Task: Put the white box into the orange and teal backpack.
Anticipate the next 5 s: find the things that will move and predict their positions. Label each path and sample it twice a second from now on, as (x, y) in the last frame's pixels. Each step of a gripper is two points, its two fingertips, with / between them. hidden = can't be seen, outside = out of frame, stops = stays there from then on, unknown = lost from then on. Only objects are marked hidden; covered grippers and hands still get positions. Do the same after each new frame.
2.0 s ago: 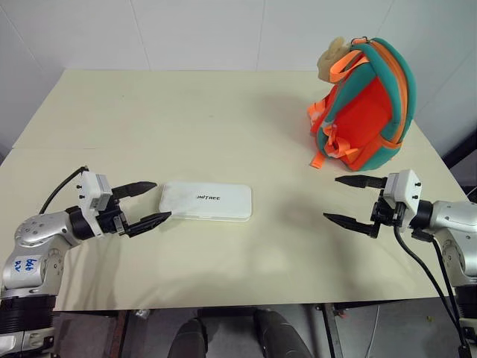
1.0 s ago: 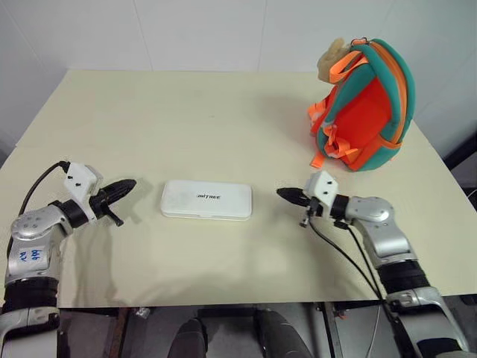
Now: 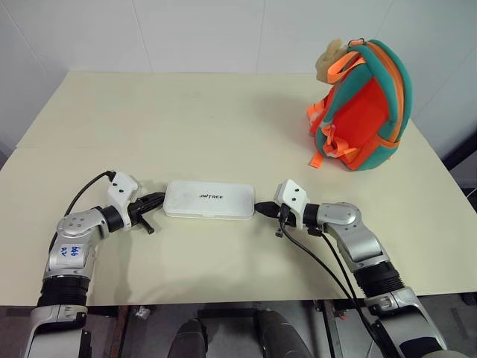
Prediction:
white box: (209, 199) (227, 208) (247, 218) (251, 217) (250, 217) (255, 218) (259, 218) (262, 218) (260, 216) (244, 213) (244, 213)
orange and teal backpack: (362, 107) (366, 109) (367, 110) (367, 110) (364, 108) (374, 110) (378, 112) (377, 111) (372, 110) (361, 107) (370, 105)
tan plush zipper charm: (333, 63) (337, 63) (338, 63) (338, 63) (334, 62) (344, 63) (348, 65) (347, 64) (342, 63) (330, 61) (339, 58)
left gripper: (165, 193)/(165, 197) (181, 205)/(182, 208) (199, 219)/(200, 222) (203, 224)/(204, 227) (179, 204)/(195, 216) (207, 208)/(219, 213) (216, 211)/(227, 216) (221, 214)/(230, 212) (215, 209)/(227, 205) (189, 197)/(205, 207) (203, 210)/(212, 212)
right gripper: (254, 205)/(254, 208) (273, 214)/(273, 217) (294, 226)/(294, 229) (298, 225)/(298, 228) (326, 214)/(320, 241) (306, 216)/(299, 238) (302, 214)/(292, 236) (304, 211)/(292, 233) (304, 210)/(290, 233) (290, 215)/(281, 239) (290, 213)/(279, 238)

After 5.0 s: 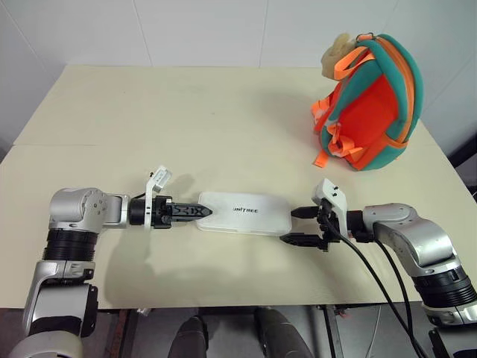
white box: (244, 213) (246, 212) (248, 215) (250, 217) (238, 209) (215, 191) (211, 195) (209, 204) (220, 201) stops
orange and teal backpack: (370, 105) (373, 107) (375, 108) (376, 108) (376, 108) (364, 104) (356, 101) (361, 102) (363, 104) (365, 104) (370, 112)
tan plush zipper charm: (339, 58) (342, 60) (344, 60) (344, 60) (344, 60) (332, 57) (323, 54) (328, 56) (330, 58) (332, 58) (334, 64)
left gripper: (203, 210)/(212, 212) (212, 213)/(224, 207) (219, 216)/(230, 213) (223, 223)/(232, 222) (212, 217)/(220, 214) (195, 206)/(202, 202) (193, 210)/(200, 207) (191, 219)/(197, 216) (199, 216)/(206, 213) stops
right gripper: (290, 213)/(279, 238) (291, 217)/(280, 241) (293, 218)/(281, 243) (294, 219)/(282, 245) (306, 207)/(293, 229) (335, 113)/(318, 124) (337, 104)/(311, 112) (350, 122)/(327, 127) (414, 121)/(378, 129) (404, 125)/(373, 133) (402, 135)/(375, 143)

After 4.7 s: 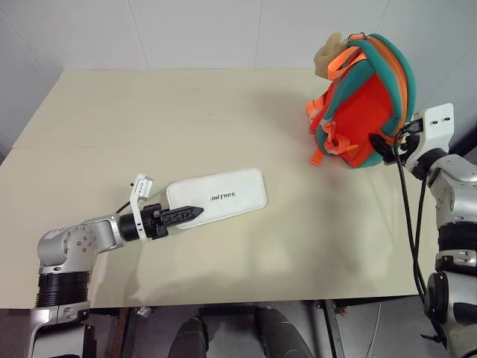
white box: (217, 198) (220, 197) (224, 196) (228, 195) (230, 196) (227, 197) (222, 201) (217, 203) (213, 203) stops
orange and teal backpack: (366, 104) (373, 117) (380, 130) (391, 143) (400, 152) (402, 153) (402, 153) (401, 152) (399, 149) (395, 146) (390, 141)
tan plush zipper charm: (332, 57) (335, 68) (338, 78) (349, 88) (361, 94) (361, 96) (361, 97) (363, 95) (364, 92) (362, 91) (359, 85)
left gripper: (198, 213)/(204, 210) (200, 212)/(207, 208) (203, 211)/(210, 207) (207, 210)/(214, 206) (209, 210)/(216, 206) (206, 212)/(213, 208) (201, 215)/(208, 212) (196, 217)/(203, 214) (193, 218)/(200, 214) stops
right gripper: (397, 127)/(369, 134) (405, 141)/(380, 149) (414, 154)/(391, 163) (421, 165)/(399, 175) (436, 154)/(407, 167) (447, 99)/(407, 123) (395, 129)/(361, 153) (357, 158)/(330, 175) (352, 151)/(328, 162) (353, 143)/(329, 152) (351, 123)/(326, 129)

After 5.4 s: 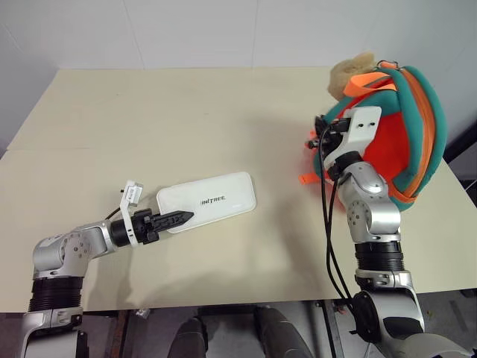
white box: (206, 202) (189, 206) (176, 204) (189, 168) (199, 145) (206, 147) (205, 153) (197, 149) (201, 159) (219, 163) (252, 160)
orange and teal backpack: (382, 138) (344, 158) (317, 181) (320, 182) stops
tan plush zipper charm: (351, 78) (312, 126) (289, 170) (294, 175) (299, 180) (302, 181) (293, 177) (293, 184) (295, 185) stops
left gripper: (188, 217)/(195, 213) (172, 223)/(177, 220) (159, 223)/(164, 220) (166, 195)/(173, 191) (172, 176)/(179, 172) (179, 177)/(186, 178) (185, 172)/(192, 187) (174, 175)/(183, 187) (179, 180)/(185, 193) (196, 171)/(199, 187) (229, 163)/(228, 178)
right gripper: (341, 113)/(317, 117) (320, 156)/(306, 167) (320, 208)/(316, 222) (319, 209)/(315, 223) (318, 209)/(313, 223) (315, 209)/(310, 221) (312, 208)/(307, 221) (310, 210)/(306, 223) (309, 210)/(304, 223) stops

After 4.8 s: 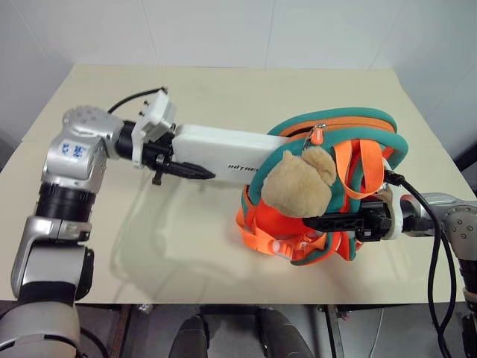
white box: (240, 156) (271, 166) hidden hidden hidden hidden hidden hidden hidden hidden hidden
orange and teal backpack: (321, 185) (321, 183) (320, 184) (311, 185) stops
tan plush zipper charm: (298, 183) (294, 181) (282, 174) (278, 184) (277, 183) (278, 186) (289, 194) (291, 196) (277, 188) (274, 186) (275, 184)
left gripper: (215, 161)/(216, 176) (248, 166)/(246, 181) (283, 172)/(278, 186) (278, 165)/(269, 198) (241, 155)/(236, 193) (256, 154)/(250, 200) (277, 164)/(268, 216) (280, 165)/(271, 219) (271, 159)/(260, 217) (279, 159)/(272, 216) (282, 164)/(276, 205)
right gripper: (307, 208)/(303, 221) (304, 207)/(300, 220) (291, 210)/(287, 222) (288, 210)/(283, 222) (287, 209)/(282, 220) (288, 209)/(283, 221) (286, 210)/(282, 222) (285, 210)/(281, 222) stops

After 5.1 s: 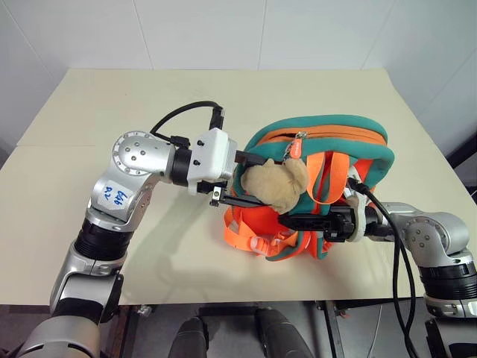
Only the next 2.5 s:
tan plush zipper charm: (275, 184) (240, 160) (195, 159) (218, 191) (215, 207) (218, 203)
left gripper: (282, 165)/(277, 203) (233, 138)/(236, 180) (192, 142)/(200, 172) (216, 180)/(225, 199) (212, 196)/(221, 218) (204, 191)/(208, 225)
right gripper: (282, 208)/(278, 219) (280, 208)/(276, 219) (279, 208)/(275, 219) (279, 210)/(274, 221) (279, 206)/(275, 217) (307, 195)/(292, 222)

